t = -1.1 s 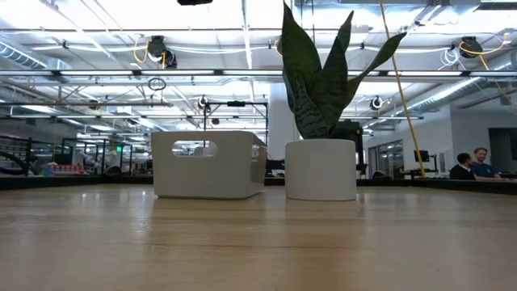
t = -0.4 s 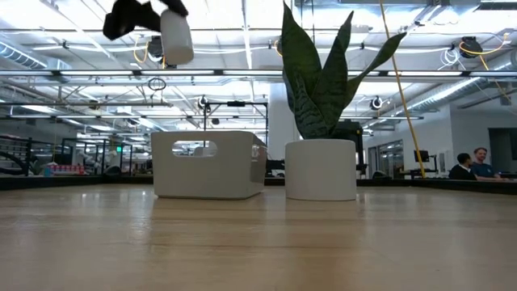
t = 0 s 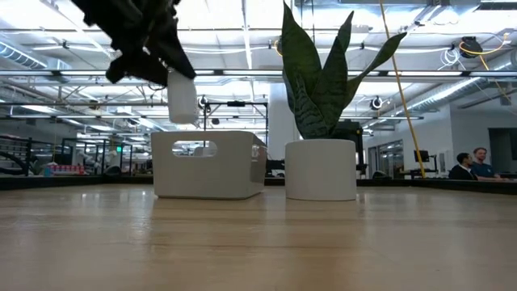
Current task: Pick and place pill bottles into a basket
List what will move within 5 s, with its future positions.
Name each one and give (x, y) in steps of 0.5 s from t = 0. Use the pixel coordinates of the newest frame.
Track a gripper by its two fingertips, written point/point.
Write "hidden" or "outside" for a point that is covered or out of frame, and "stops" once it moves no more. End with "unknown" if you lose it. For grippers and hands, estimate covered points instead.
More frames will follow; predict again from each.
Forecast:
white pill bottle: (182, 94) (199, 139) (203, 158) (205, 166) stops
robot's left gripper: (185, 85)/(196, 74) (200, 130)/(211, 123) (207, 152)/(220, 147) (209, 152)/(226, 141) (202, 84)/(209, 73) outside outside outside (132, 7)/outside (121, 36)/(116, 30) (109, 41)/(103, 36)
robot's right gripper: outside outside outside outside outside outside outside outside outside (441, 7)/(438, 10) (432, 38)/(430, 40)

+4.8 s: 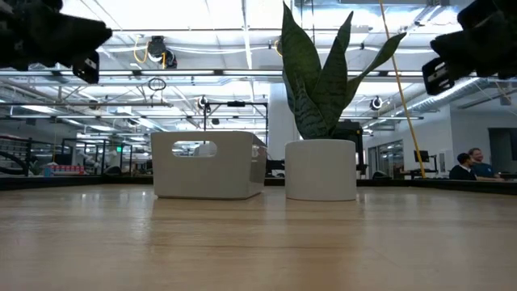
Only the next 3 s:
robot's left gripper: (111, 34)/(105, 28) (103, 51)/(97, 46) (113, 58)/(109, 54) stops
robot's right gripper: (435, 27)/(433, 29) (418, 58)/(417, 60) (411, 61)/(410, 62) stops

